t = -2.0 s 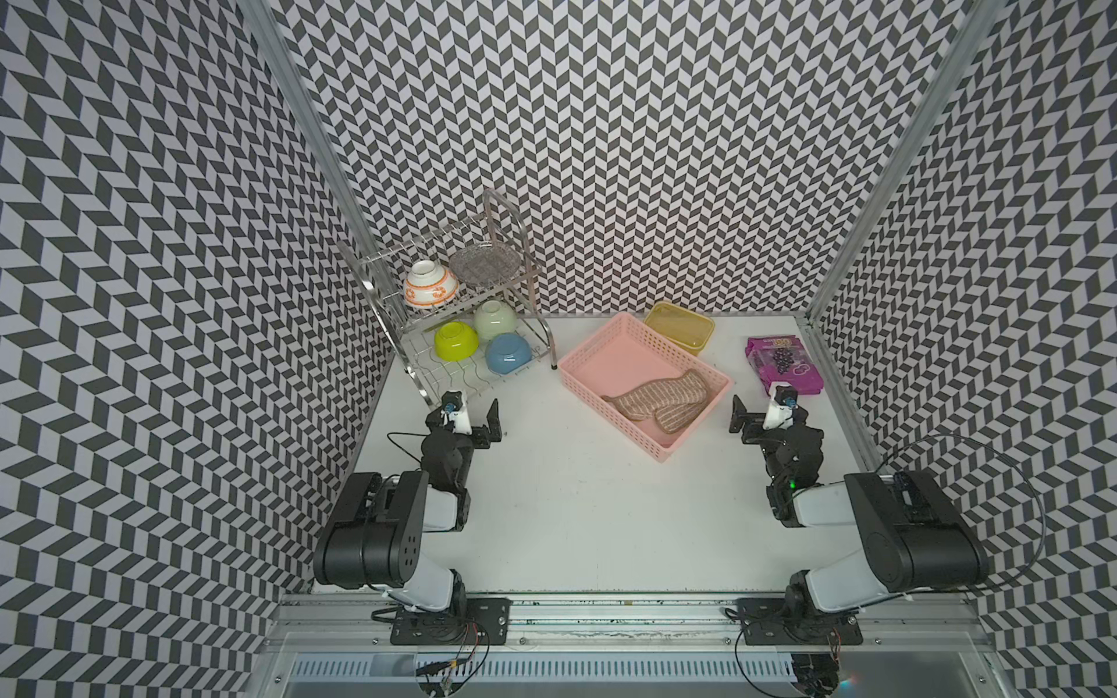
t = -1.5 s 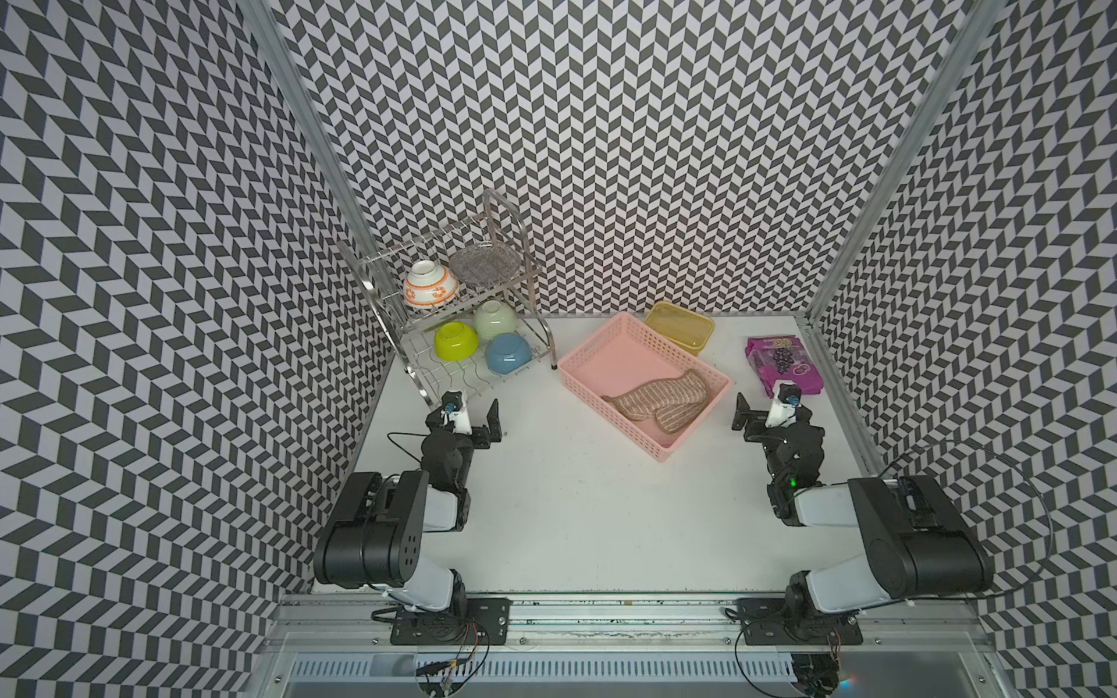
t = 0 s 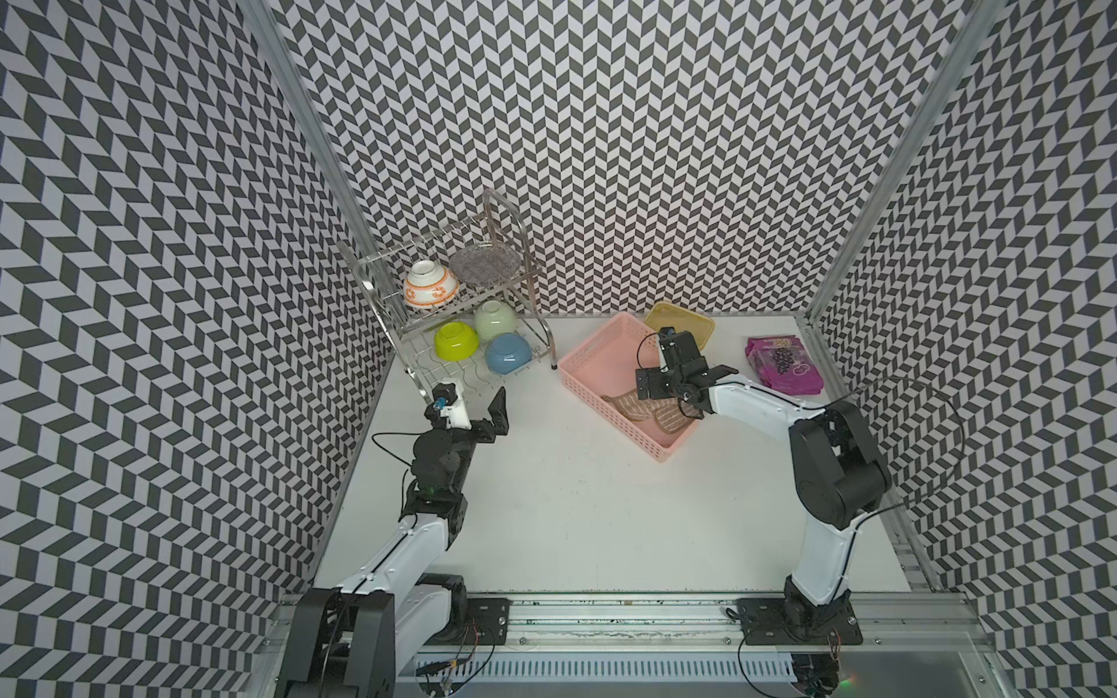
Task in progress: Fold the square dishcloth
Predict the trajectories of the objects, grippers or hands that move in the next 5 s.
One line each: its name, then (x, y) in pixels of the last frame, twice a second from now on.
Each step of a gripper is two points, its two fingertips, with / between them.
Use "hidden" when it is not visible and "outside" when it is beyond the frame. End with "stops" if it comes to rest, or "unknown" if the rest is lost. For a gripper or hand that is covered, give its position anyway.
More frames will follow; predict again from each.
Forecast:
brown striped dishcloth: (660, 405) (652, 384) (645, 363) (625, 379) (585, 450) (583, 484) (590, 494) stops
robot's left gripper: (457, 389)/(502, 389) (460, 392)/(504, 393) (450, 390)/(496, 387) (442, 382)/(487, 373) (455, 397)/(490, 380) (499, 452)/(530, 440) (531, 499)/(559, 490) (532, 525)/(561, 517) (539, 526)/(557, 521) (545, 528)/(546, 527) (539, 520)/(541, 519)
robot's right gripper: (639, 380)/(678, 376) (650, 396)/(667, 395) (656, 366)/(658, 366) (626, 347)/(628, 346) (589, 437)/(593, 434) (577, 481)/(600, 467) (612, 458)/(631, 454) (602, 442)/(621, 436) (587, 455)/(605, 445) (580, 456)/(598, 445) (586, 453)/(590, 450)

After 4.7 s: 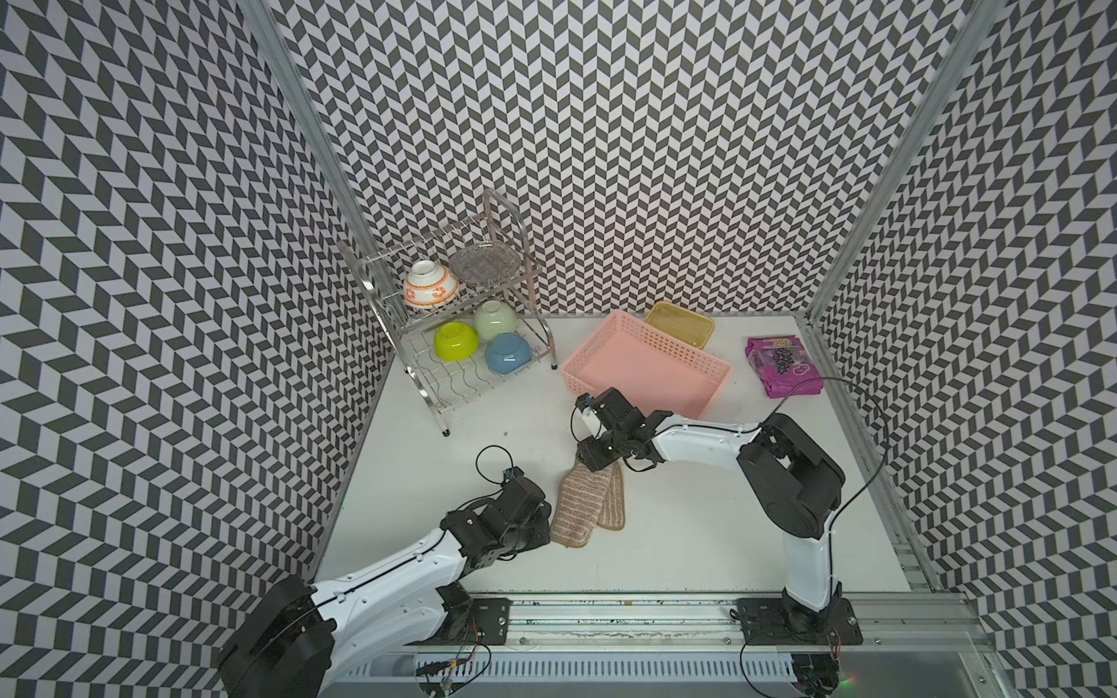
brown striped dishcloth: (588, 499) (588, 496) (588, 492) (591, 483) (594, 475) (594, 471) (589, 475) (585, 479) (584, 475) (588, 464) (588, 464)
robot's left gripper: (543, 528)/(544, 528) (533, 514)/(550, 509) (530, 539)/(563, 530) (541, 535)/(553, 532) (543, 530)/(545, 529) (540, 451)/(541, 451) (517, 426)/(518, 426) (537, 443)/(538, 443) (534, 403)/(535, 403) (521, 399)/(540, 397) (512, 442)/(538, 435)
robot's right gripper: (578, 456)/(596, 445) (589, 449)/(592, 447) (591, 446)/(594, 444) (594, 448)/(595, 447) (598, 432)/(599, 432) (611, 413)/(612, 412) (633, 416)/(634, 416) (622, 450)/(623, 450) (615, 422)/(617, 422) (610, 417)/(627, 415) (618, 423)/(640, 420)

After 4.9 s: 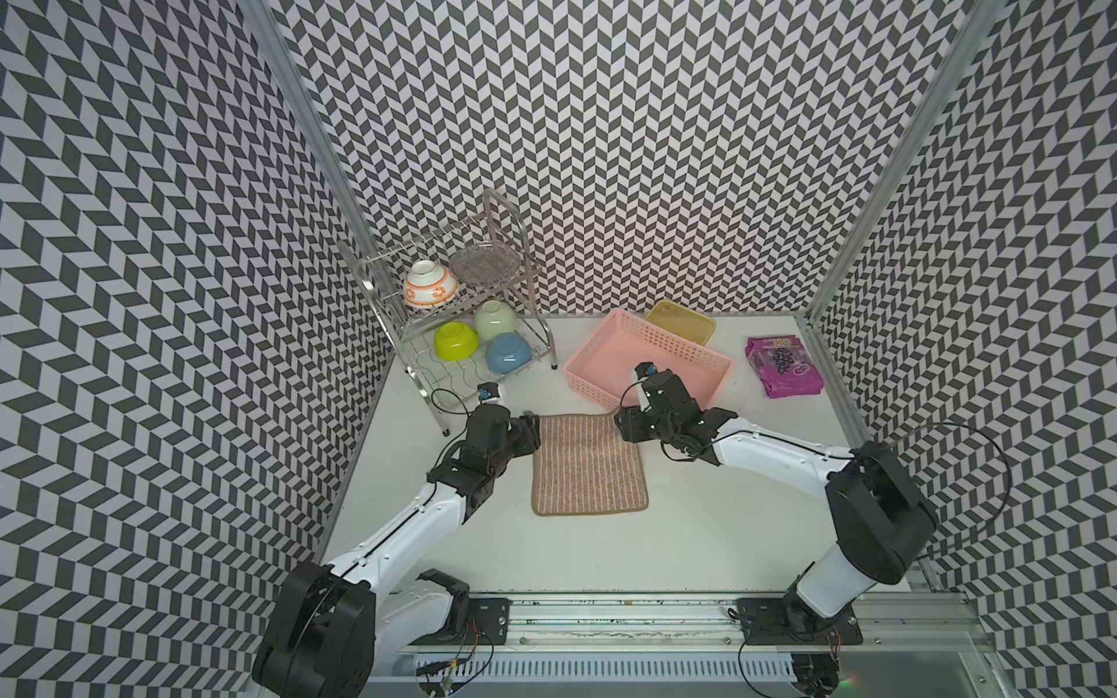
brown striped dishcloth: (588, 464) (586, 464) (593, 471) (607, 483) stops
robot's left gripper: (511, 425)/(537, 418) (530, 482)/(552, 476) (531, 488)/(549, 483) (530, 467)/(551, 461) (538, 423)/(561, 419) (536, 427)/(560, 423) (536, 428)/(557, 425) (542, 432)/(554, 430) stops
robot's right gripper: (615, 419)/(637, 416) (624, 479)/(640, 474) (635, 505)/(644, 503) (651, 511)/(667, 507) (637, 445)/(653, 442) (642, 426)/(660, 424) (638, 426)/(655, 423) (641, 432)/(658, 431) (644, 435)/(661, 434) stops

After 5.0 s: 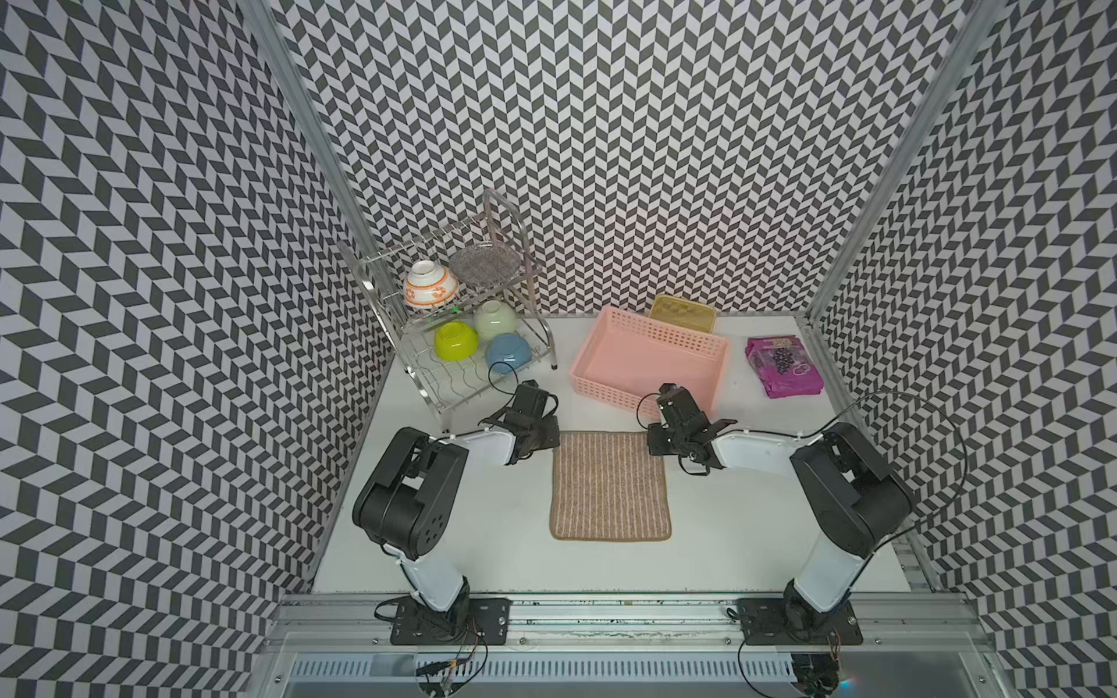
brown striped dishcloth: (611, 485) (606, 476) (605, 482) (604, 487) (606, 493) (610, 501) stops
robot's left gripper: (548, 432)/(549, 432) (549, 415)/(550, 415) (538, 412)/(540, 412) (529, 443)/(530, 443) (529, 469)/(530, 468) (543, 483)/(544, 482) (543, 495)/(544, 495) (545, 514)/(552, 512) (537, 485)/(556, 479) (548, 471)/(568, 467) (556, 472)/(572, 469)
robot's right gripper: (649, 437)/(659, 437) (652, 430)/(653, 430) (654, 423)/(655, 423) (652, 452)/(653, 452) (654, 473)/(655, 473) (657, 480)/(658, 480) (664, 500)/(665, 500) (662, 524)/(673, 521) (666, 517)/(685, 517) (669, 512)/(689, 514) (663, 509)/(671, 509)

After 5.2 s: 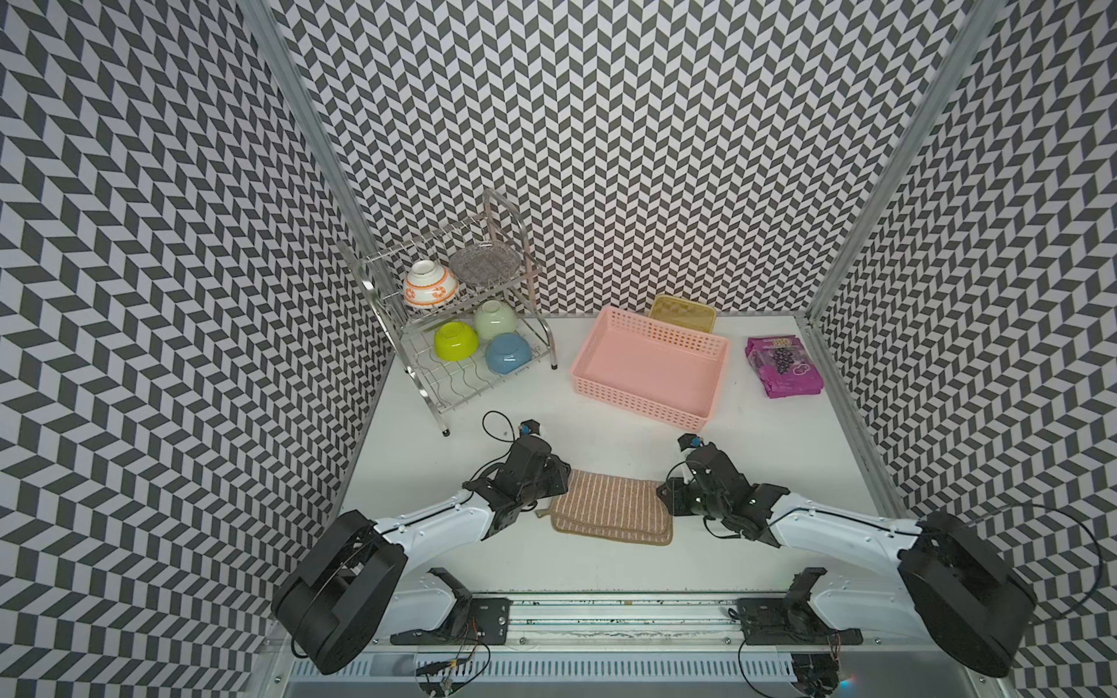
brown striped dishcloth: (613, 506) (613, 496) (613, 486) stops
robot's left gripper: (558, 470)/(568, 467) (549, 452)/(551, 451) (546, 467)/(560, 462) (556, 501)/(567, 499) (564, 500)/(566, 500) (567, 510)/(569, 510) (566, 514)/(567, 513) (566, 514)/(567, 513) (564, 514)/(565, 514) (568, 504)/(569, 503) (567, 515)/(569, 515)
robot's right gripper: (657, 492)/(664, 492) (651, 454)/(660, 454) (656, 450)/(673, 451) (659, 488)/(677, 489) (654, 488)/(671, 489) (655, 486)/(673, 487) (662, 482)/(678, 483) (661, 483)/(675, 484) (662, 474)/(666, 474) (666, 467)/(667, 467) (673, 477)/(674, 477)

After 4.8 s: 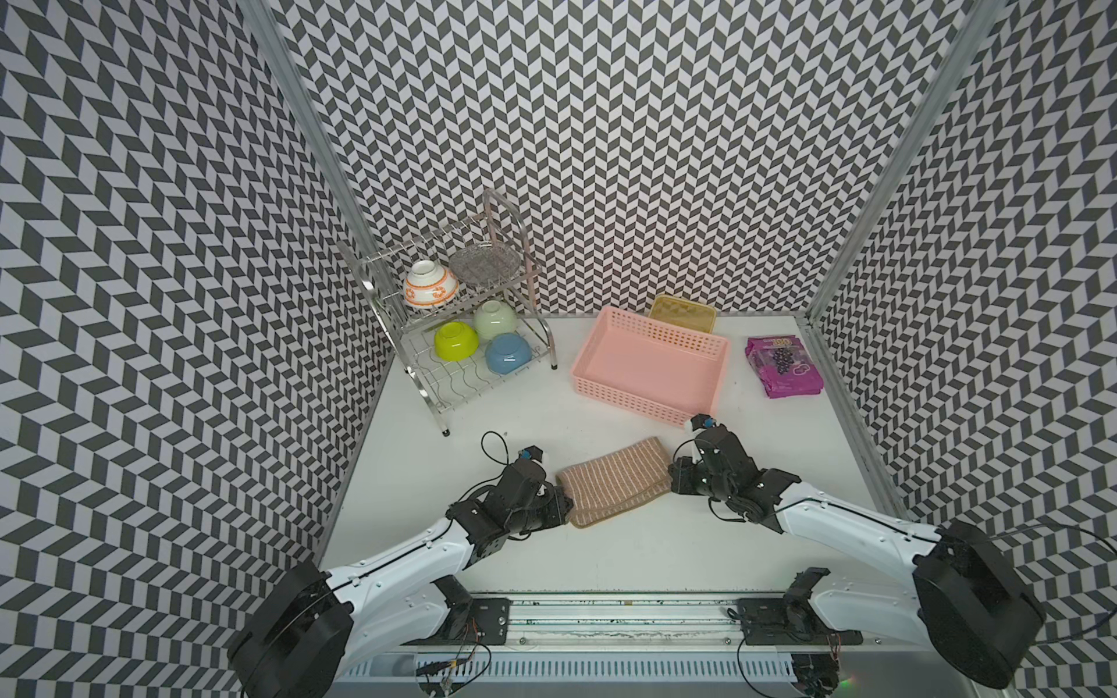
robot's left gripper: (570, 505)/(571, 505) (567, 520)/(569, 519) (554, 497)/(572, 493) (572, 472)/(579, 471) (568, 481)/(571, 480) (562, 476)/(564, 476) (562, 450)/(573, 448) (557, 461)/(568, 459) (551, 486)/(562, 484) stops
robot's right gripper: (669, 469)/(670, 469) (675, 489)/(676, 489) (673, 481)/(687, 482) (657, 462)/(669, 462) (650, 465)/(658, 465) (653, 464)/(661, 464) (655, 450)/(667, 450) (659, 467)/(674, 468) (662, 476)/(675, 477) stops

